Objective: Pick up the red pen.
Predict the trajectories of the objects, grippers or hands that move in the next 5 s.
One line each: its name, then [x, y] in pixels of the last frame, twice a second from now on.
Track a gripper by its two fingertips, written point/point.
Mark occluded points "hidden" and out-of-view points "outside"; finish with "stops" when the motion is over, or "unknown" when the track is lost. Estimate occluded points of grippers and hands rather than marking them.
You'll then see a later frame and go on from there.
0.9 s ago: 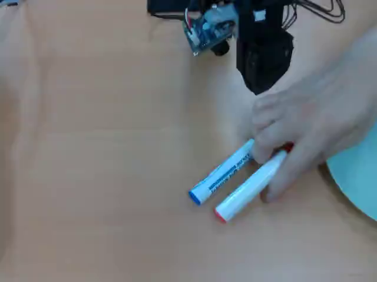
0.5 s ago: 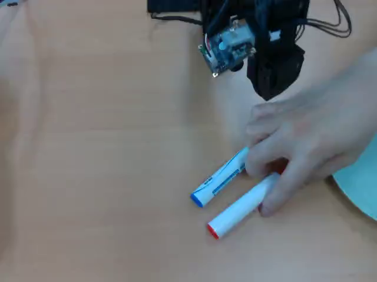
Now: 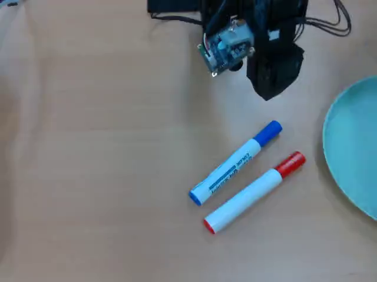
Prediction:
red-capped white marker pen: [255, 192] [267, 207] [264, 203] [261, 200] [257, 195] [264, 204] [257, 194] [260, 198] [263, 202] [262, 201] [260, 196]
gripper: [268, 102]/[268, 102] [269, 100]/[269, 100] [274, 92]/[274, 92] [284, 83]/[284, 83] [302, 159]/[298, 156] [297, 184]/[279, 173] [294, 200]/[270, 184] [286, 200]/[263, 183] [289, 208]/[266, 191] [283, 208]/[262, 192] [270, 200]/[262, 193]

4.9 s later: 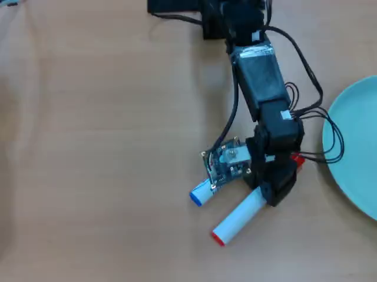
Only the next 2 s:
red-capped white marker pen: [259, 199] [265, 187] [296, 160] [305, 137] [308, 119]
gripper: [271, 201]/[262, 193] [276, 187]/[267, 180] [311, 159]/[298, 153] [322, 143]/[309, 137] [324, 128]/[311, 123]

